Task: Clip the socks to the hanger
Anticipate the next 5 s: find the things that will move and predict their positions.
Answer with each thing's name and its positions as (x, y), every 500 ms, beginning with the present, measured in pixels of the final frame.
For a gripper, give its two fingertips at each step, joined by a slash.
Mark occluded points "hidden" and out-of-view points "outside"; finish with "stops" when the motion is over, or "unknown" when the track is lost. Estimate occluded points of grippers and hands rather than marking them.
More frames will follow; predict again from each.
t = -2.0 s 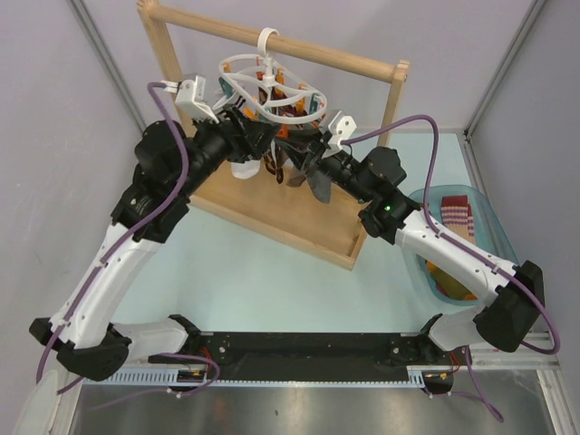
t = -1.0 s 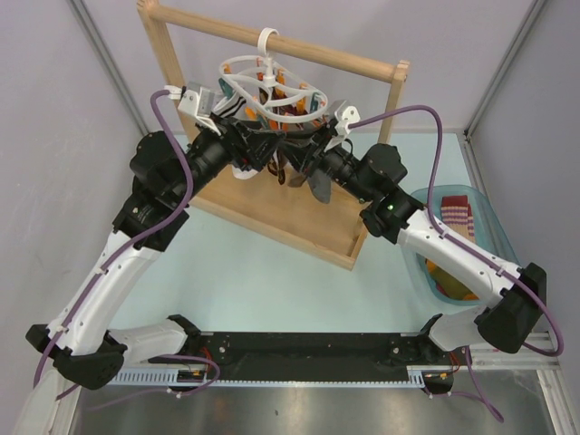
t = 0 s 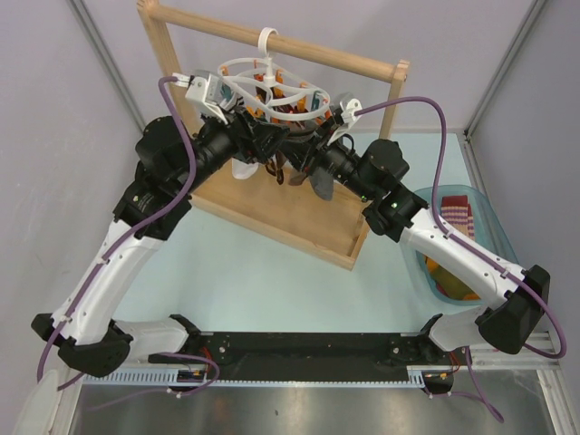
robot's left gripper: (266, 121)/(288, 127) (271, 117)/(290, 123) (278, 119)/(297, 124) stops
robot's right gripper: (275, 138)/(279, 135) (275, 138)/(279, 135) (275, 138)/(278, 135) (274, 138)/(278, 135) (272, 143)/(281, 136) (311, 164)/(336, 150) (393, 196)/(423, 196) (437, 204)/(458, 212) (419, 213)/(432, 219) (423, 222)/(425, 223) (430, 226)/(432, 228)

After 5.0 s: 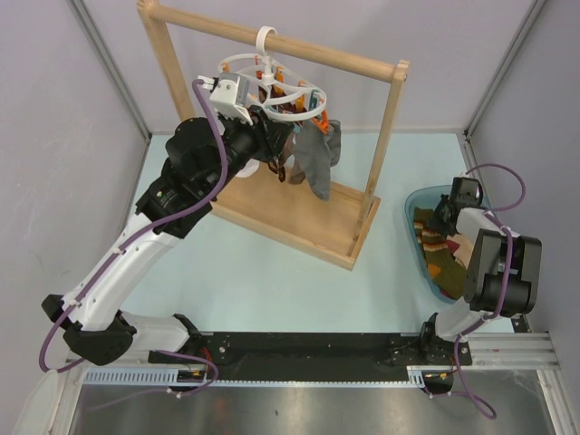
olive striped sock with orange toe: (441, 255) (441, 255) (441, 255) (441, 255) (441, 255) (441, 255) (437, 242) (432, 226) (370, 218) (309, 218) (299, 188)
robot's right gripper: (430, 226)/(432, 228) (434, 225)/(436, 226) (436, 227)/(440, 230) (437, 230)/(441, 233) (426, 218)/(434, 224) (432, 222)/(432, 222) (445, 202)/(445, 202) (430, 184)/(430, 184) (367, 199)/(367, 199) (311, 188)/(311, 188) (299, 157)/(299, 157)

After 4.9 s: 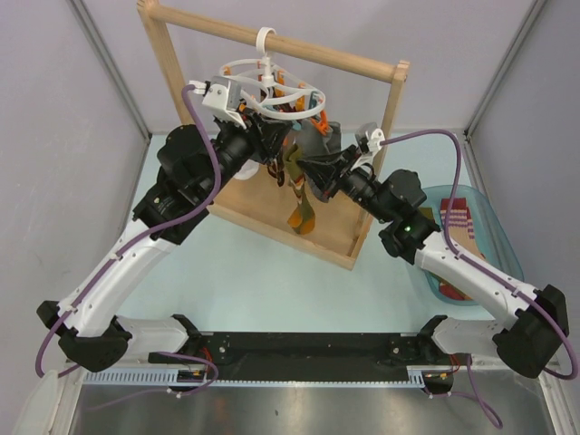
grey sock: (314, 156) (314, 156) (314, 156) (315, 156) (314, 157) (312, 158) (305, 161) (302, 163) (309, 160) stops
olive striped sock with orange toe: (299, 190) (299, 179) (298, 184) (301, 179) (298, 178) (289, 175) (277, 181) (279, 182) (283, 180) (281, 181) (286, 179)
robot's left gripper: (281, 120)/(289, 122) (281, 120)/(289, 122) (281, 120)/(289, 122) (281, 120)/(289, 122) (279, 119)/(288, 122) (247, 117)/(279, 125) (223, 127)/(251, 129) (226, 128)/(251, 127) (237, 120)/(259, 121) (245, 118)/(264, 118) (248, 117)/(265, 116)
robot's right gripper: (299, 159)/(299, 159) (298, 151)/(298, 151) (298, 148)/(298, 148) (298, 143)/(298, 143) (294, 141)/(294, 141) (291, 142)/(296, 136) (290, 152)/(306, 137) (311, 168)/(332, 149) (333, 172)/(355, 153) (332, 176)/(354, 157) (330, 176)/(352, 157)

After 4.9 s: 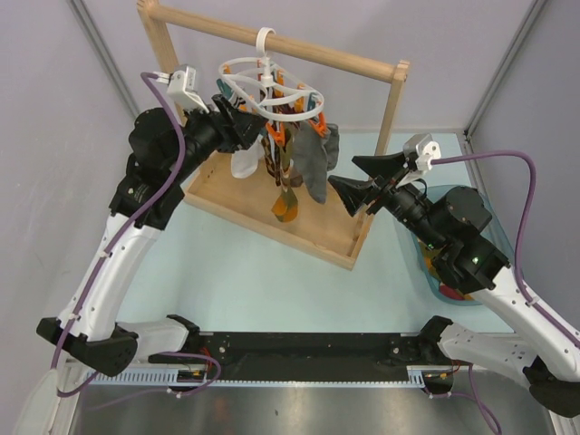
olive striped sock with orange toe: (440, 256) (440, 256) (440, 256) (440, 256) (440, 256) (440, 256) (440, 256) (441, 253) (443, 246) (436, 234) (368, 197)
robot's left gripper: (247, 117)/(265, 116) (257, 119)/(276, 120) (257, 117)/(274, 118) (259, 116)/(270, 117) (261, 117)/(269, 117) stops
robot's right gripper: (330, 176)/(353, 157) (327, 179)/(349, 161) (327, 180)/(349, 162) (327, 180)/(349, 162) (344, 176)/(369, 164) (422, 183)/(448, 190) (420, 212)/(434, 217) (417, 215)/(426, 218) (423, 216)/(424, 216) (437, 186)/(438, 186) (372, 181)/(373, 181)

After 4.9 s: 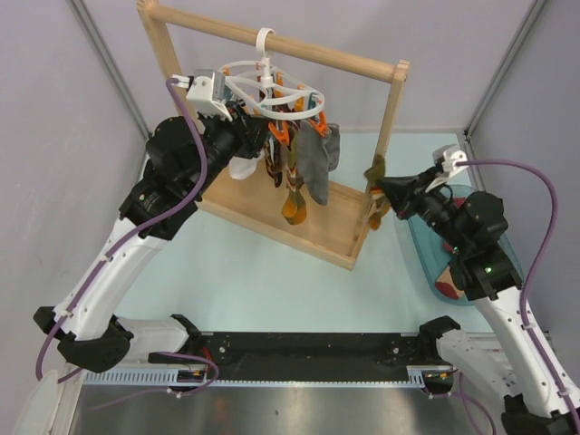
grey sock: (313, 160) (316, 156) (316, 156) (317, 154) (318, 154) (319, 153) (322, 152) (325, 150) (327, 148) (323, 151) (320, 154)
olive striped sock with orange toe: (294, 180) (294, 179) (296, 179) (303, 170) (304, 170) (307, 169) (310, 168) (314, 167) (314, 170) (308, 175) (300, 173)
olive striped sock with orange toe: (377, 192) (294, 235) (272, 211) (281, 183) (283, 182) (286, 178) (289, 176) (291, 173) (295, 173) (290, 176) (282, 177)
robot's left gripper: (265, 118)/(271, 118) (271, 120)/(277, 121) (271, 120)/(277, 121) (270, 121)/(276, 121) (270, 121)/(276, 122) (271, 122)/(277, 123) (273, 122)/(279, 123) (265, 122)/(285, 125) (210, 135)/(248, 140) (133, 193)/(171, 192) (127, 215)/(163, 209)
robot's right gripper: (379, 178)/(379, 178) (294, 209)/(295, 208) (267, 186)/(268, 186) (279, 159)/(280, 159) (282, 154)/(282, 154) (283, 150)/(284, 149) (283, 146)/(284, 145) (278, 149)/(288, 139) (304, 158)/(329, 136) (420, 176)/(463, 176) (454, 200)/(497, 209)

